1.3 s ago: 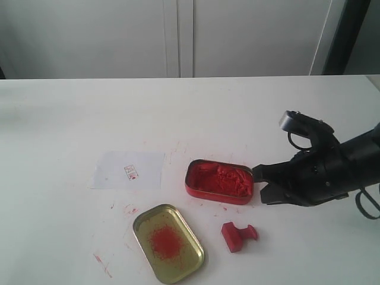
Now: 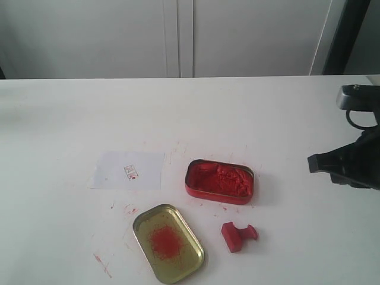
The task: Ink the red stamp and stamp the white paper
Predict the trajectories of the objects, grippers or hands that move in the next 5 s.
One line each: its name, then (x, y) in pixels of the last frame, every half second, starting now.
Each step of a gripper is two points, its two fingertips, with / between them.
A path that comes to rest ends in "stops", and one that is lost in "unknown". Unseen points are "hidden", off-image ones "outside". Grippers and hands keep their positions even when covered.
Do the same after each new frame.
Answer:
robot's right gripper: (333, 178)/(333, 178) (366, 159)/(367, 159) outside outside outside outside outside outside outside outside outside

